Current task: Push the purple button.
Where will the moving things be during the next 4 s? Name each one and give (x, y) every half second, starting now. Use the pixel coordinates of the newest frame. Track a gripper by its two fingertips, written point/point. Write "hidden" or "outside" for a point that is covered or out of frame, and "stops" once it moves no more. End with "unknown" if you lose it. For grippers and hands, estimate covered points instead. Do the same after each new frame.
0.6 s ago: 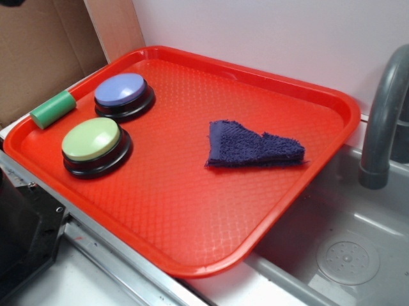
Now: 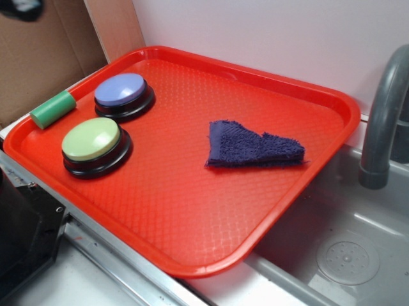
robot's right gripper: outside/(33, 21) (74, 50)/(111, 56) (96, 77)/(133, 84) (102, 91)/(138, 98) (88, 70)/(125, 77) (65, 43)/(103, 47) (63, 34)/(102, 40) (57, 27)/(97, 32) (54, 23)/(94, 28)

